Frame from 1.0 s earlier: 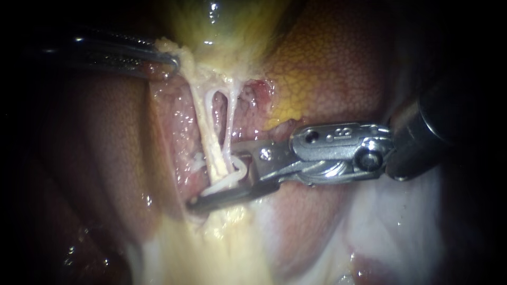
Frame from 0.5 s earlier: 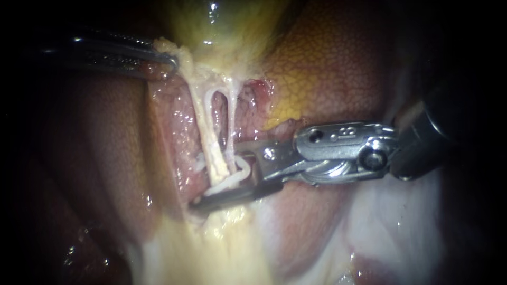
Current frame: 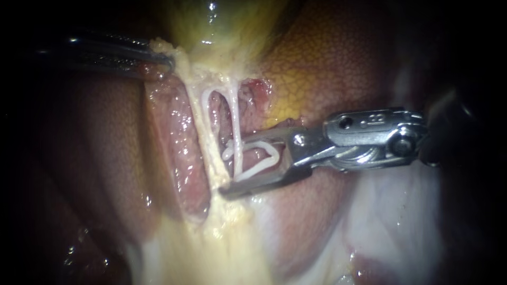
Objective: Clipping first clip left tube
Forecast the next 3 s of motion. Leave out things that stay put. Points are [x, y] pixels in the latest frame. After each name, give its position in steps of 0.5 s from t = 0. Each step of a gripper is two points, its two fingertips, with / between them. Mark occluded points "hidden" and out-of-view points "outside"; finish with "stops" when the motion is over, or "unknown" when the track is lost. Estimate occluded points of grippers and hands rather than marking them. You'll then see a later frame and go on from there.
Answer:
white surgical clip: [250, 159] [276, 150] [257, 159] [252, 159] [243, 160] [225, 177] [210, 191]
right gripper: [227, 141]/[220, 191] [250, 131]/[247, 184] [232, 140]/[224, 195] [229, 140]/[223, 191] [220, 144]/[217, 194] [197, 166]/[200, 213] [178, 179]/[189, 230]

